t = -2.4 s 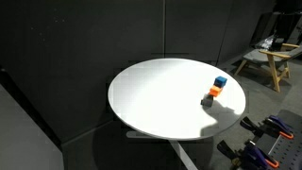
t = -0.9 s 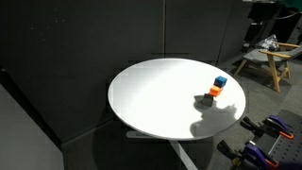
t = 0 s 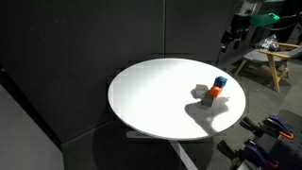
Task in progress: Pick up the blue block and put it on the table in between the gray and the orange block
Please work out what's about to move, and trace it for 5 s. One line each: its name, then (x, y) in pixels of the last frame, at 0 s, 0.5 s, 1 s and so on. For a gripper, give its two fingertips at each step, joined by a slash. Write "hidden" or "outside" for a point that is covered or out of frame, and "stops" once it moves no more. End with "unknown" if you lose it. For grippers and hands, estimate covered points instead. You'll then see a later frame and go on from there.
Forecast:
gripper: (235, 50)/(224, 52) (236, 50)/(224, 52) (234, 56)/(222, 59) (232, 61)/(222, 64) (232, 61)/(222, 65) (231, 63)/(221, 67) (229, 67)/(220, 71) (229, 69)/(220, 74) (227, 72)/(220, 76) (227, 75)/(219, 79) (226, 76)/(218, 81)

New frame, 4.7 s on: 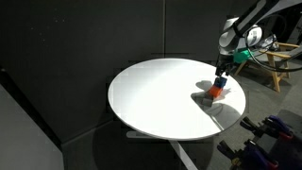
blue block: (220, 82) (220, 82) (220, 82) (220, 81) (222, 78) (222, 77) (221, 79) (220, 81) (219, 83) (217, 85) (214, 88)
gripper: (227, 76)/(219, 80) (225, 76)/(217, 81) (223, 78)/(217, 82) (222, 79)/(217, 82) (223, 76)/(219, 79) (224, 74)/(220, 77) (221, 76)/(218, 80) (220, 79)/(217, 84) (218, 80)/(216, 85) (217, 82)/(215, 87) (213, 84)/(212, 89)

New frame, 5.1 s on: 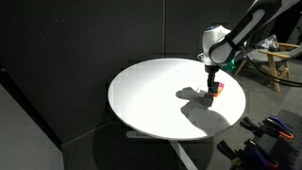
blue block: (213, 88) (211, 86) (210, 86) (209, 90) (208, 94) stops
gripper: (213, 84)/(211, 89) (210, 83)/(209, 88) (210, 83)/(208, 88) (210, 83)/(208, 88) (211, 81)/(208, 89) (216, 81)/(213, 89) (225, 78)/(220, 86) (231, 77)/(223, 84) (236, 74)/(227, 80) (241, 69)/(230, 75) (244, 63)/(233, 68)

